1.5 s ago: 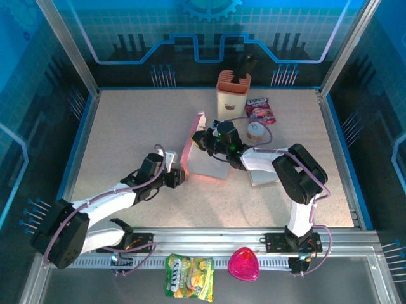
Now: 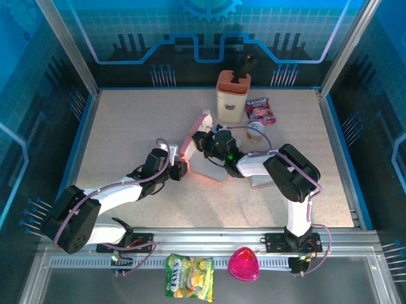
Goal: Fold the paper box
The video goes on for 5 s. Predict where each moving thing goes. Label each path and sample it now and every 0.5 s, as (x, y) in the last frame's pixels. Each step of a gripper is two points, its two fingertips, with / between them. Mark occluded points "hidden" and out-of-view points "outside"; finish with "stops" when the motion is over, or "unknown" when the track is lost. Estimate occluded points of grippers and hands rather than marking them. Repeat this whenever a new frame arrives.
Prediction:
robot's left gripper: (181, 164)/(186, 165) (182, 160)/(186, 160) (180, 159)/(183, 159) (183, 157)/(187, 158) (183, 155)/(188, 154) (183, 151)/(185, 151) (179, 150)/(179, 150) (171, 146)/(171, 146) (168, 151)/(168, 151) (176, 148)/(177, 148) (180, 143)/(180, 143)
robot's right gripper: (192, 136)/(192, 136) (194, 134)/(194, 134) (194, 133)/(194, 134) (194, 132)/(194, 133) (195, 131)/(195, 132) (196, 130)/(196, 131) (194, 131)/(194, 134) (200, 119)/(205, 134) (233, 114)/(241, 121) (237, 132)/(242, 134) (235, 128)/(239, 129)

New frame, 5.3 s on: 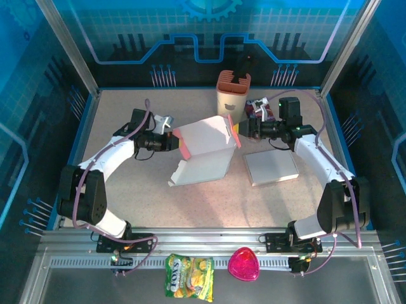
pink paper box: (204, 151) (204, 151) (205, 150) (205, 150) (206, 148) (207, 145) (207, 147) (207, 150) (207, 154) (205, 159) (202, 163)
robot's left gripper: (181, 144)/(181, 144) (181, 145)/(181, 145) (181, 145)/(181, 145) (180, 145)/(180, 145) (180, 145)/(180, 145) (179, 144)/(179, 144) (182, 148)/(182, 148) (183, 147)/(183, 147) (181, 150)/(181, 150) (182, 165)/(183, 165) (181, 165)/(183, 164)
robot's right gripper: (234, 129)/(238, 130) (228, 131)/(233, 129) (227, 131)/(232, 128) (226, 132)/(231, 130) (225, 133)/(232, 129) (227, 127)/(229, 126) (230, 129)/(231, 129) (230, 126)/(230, 126) (228, 134)/(228, 134) (226, 149)/(227, 149) (225, 150)/(226, 149)

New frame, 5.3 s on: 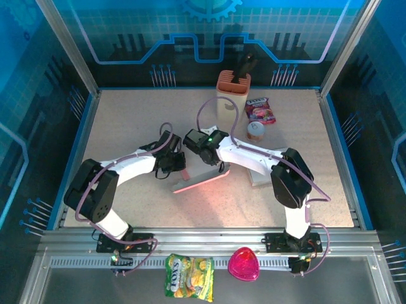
pink paper box: (201, 163) (199, 166) (197, 168) (195, 171) (200, 168) (206, 161) (206, 160) (204, 160) stops
robot's left gripper: (182, 166)/(183, 166) (176, 169)/(176, 169) (171, 168)/(177, 167) (171, 166)/(181, 163) (166, 162)/(176, 158) (159, 159)/(168, 154) (156, 166)/(164, 161) (169, 179)/(175, 175) (177, 174)/(182, 170) (179, 167)/(184, 162) (180, 163)/(185, 158)
robot's right gripper: (225, 151)/(225, 150) (221, 153)/(221, 153) (219, 152)/(219, 151) (219, 152)/(219, 151) (222, 151)/(223, 151) (231, 156)/(232, 156) (231, 169)/(231, 169) (222, 180)/(223, 180) (215, 179)/(224, 188) (194, 156)/(206, 157) (186, 156)/(194, 155)

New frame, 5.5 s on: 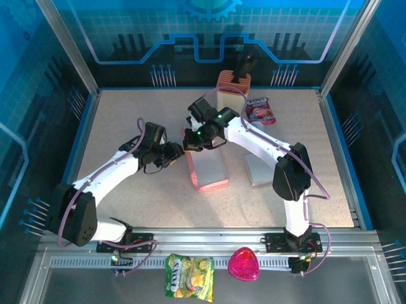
pink paper box: (205, 161) (206, 161) (208, 161) (208, 161) (208, 160) (208, 160) (207, 160) (205, 160) (204, 158) (201, 152) (197, 145)
robot's left gripper: (176, 159)/(182, 154) (163, 162)/(170, 157) (161, 170)/(169, 166) (164, 168)/(174, 165) (168, 156)/(178, 155) (171, 156)/(181, 156) (174, 153)/(181, 153) (176, 152)/(181, 152) (177, 151)/(177, 151) (175, 140)/(175, 139) (174, 136)/(174, 136)
robot's right gripper: (186, 150)/(186, 150) (196, 137)/(197, 137) (205, 135)/(206, 136) (212, 125)/(219, 133) (235, 125)/(245, 122) (226, 135)/(233, 130) (224, 135)/(227, 132) (224, 134)/(225, 134) (224, 134)/(224, 134) (221, 129)/(221, 129) (218, 134)/(218, 134)

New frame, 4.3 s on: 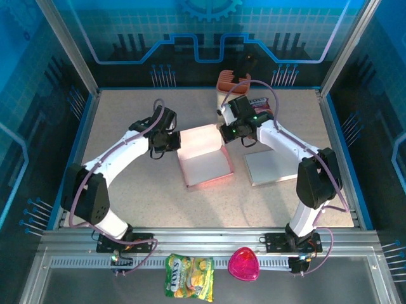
pink paper box: (204, 156) (197, 145) (197, 146) (197, 147) (202, 153) (204, 157) (205, 157) (206, 158) stops
robot's left gripper: (176, 146)/(176, 146) (174, 130)/(174, 130) (174, 138)/(174, 138) (174, 144)/(174, 144) (180, 150)/(180, 150) (180, 152)/(180, 152) (181, 153)/(181, 153) (181, 154)/(181, 154) (182, 155)/(182, 155) (178, 166)/(183, 165) (173, 172)/(183, 170)
robot's right gripper: (223, 133)/(223, 133) (219, 129)/(219, 129) (217, 134)/(218, 134) (218, 139)/(219, 139) (213, 152)/(225, 150) (214, 162)/(228, 162) (232, 138)/(244, 148) (225, 134)/(236, 145) (222, 149)/(233, 158) (222, 158)/(233, 166) (223, 166)/(234, 173)

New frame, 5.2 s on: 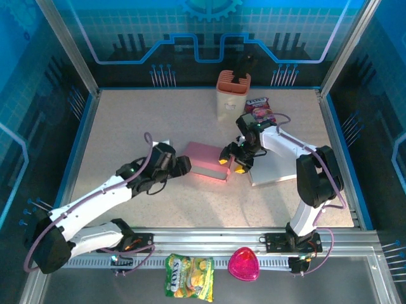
pink paper box: (206, 161) (206, 161) (205, 162) (205, 163) (204, 165) (204, 171) (204, 174) stops
robot's left gripper: (173, 167)/(187, 163) (176, 147)/(187, 143) (180, 158)/(189, 155) (179, 163)/(187, 161) (179, 170)/(185, 168) (179, 177)/(185, 175) (178, 174)/(185, 172) (179, 175)/(185, 173) stops
robot's right gripper: (222, 164)/(235, 171) (221, 162)/(234, 169) (221, 164)/(235, 170) (221, 166)/(233, 170) (222, 167)/(227, 169) (225, 176)/(228, 176) (224, 176)/(228, 177) (224, 176)/(228, 177) (225, 177)/(227, 177) (223, 176)/(230, 177) (222, 170)/(233, 173)

